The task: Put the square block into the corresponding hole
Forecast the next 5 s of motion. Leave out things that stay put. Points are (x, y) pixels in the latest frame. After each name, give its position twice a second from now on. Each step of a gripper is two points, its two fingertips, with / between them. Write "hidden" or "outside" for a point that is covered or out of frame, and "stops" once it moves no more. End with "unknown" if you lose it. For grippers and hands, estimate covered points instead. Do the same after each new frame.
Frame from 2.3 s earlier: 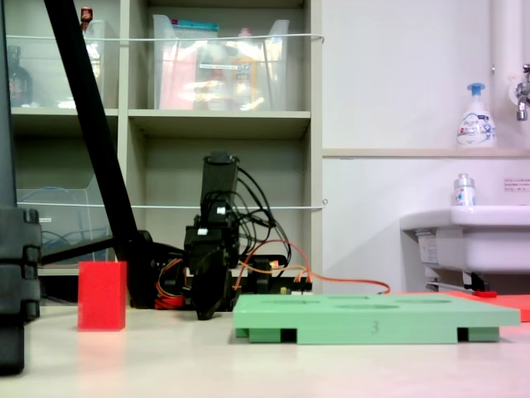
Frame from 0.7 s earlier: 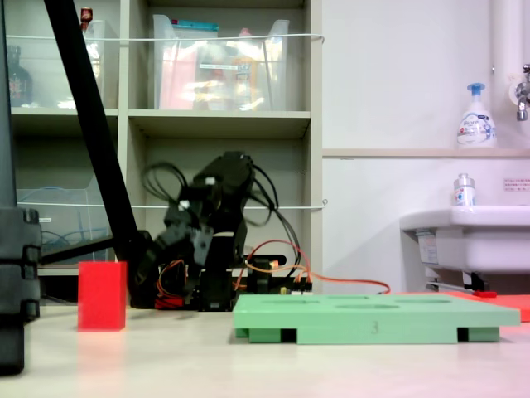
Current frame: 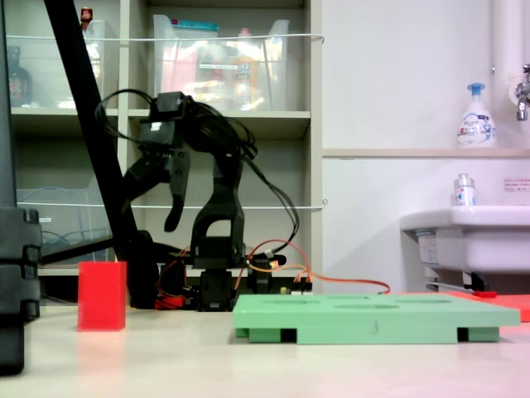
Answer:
red square block: (102, 296) (102, 296) (103, 296) (105, 295) (109, 293) (158, 246) (275, 228) (321, 246) (336, 262) (343, 269) (348, 276)
black robot gripper: (118, 214)/(169, 230) (72, 233)/(155, 270) (52, 254)/(140, 295) (66, 279)/(136, 296) (79, 289)/(137, 294) (135, 242)/(185, 247) (251, 227)/(297, 228) (298, 246)/(344, 245) (312, 261)/(360, 261) (319, 268)/(367, 269) (325, 274)/(373, 276)

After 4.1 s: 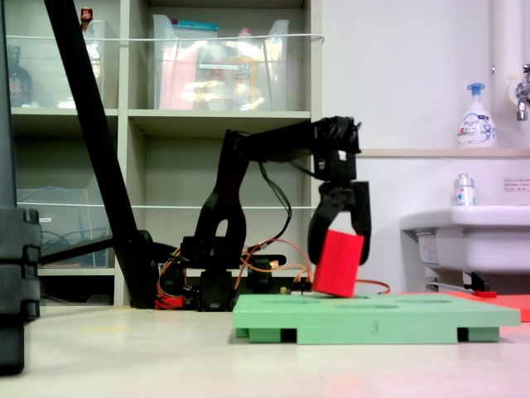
red square block: (338, 264) (343, 270) (349, 277) (354, 284) (349, 293) stops
black robot gripper: (314, 263)/(362, 263) (320, 269)/(368, 270) (326, 275)/(374, 276) (330, 283)/(378, 284) (301, 257)/(383, 293) (279, 185)/(365, 196) (244, 226)/(306, 238) (208, 267)/(247, 280) (196, 301)/(215, 310) (211, 314)/(220, 318) (212, 314)/(221, 318)

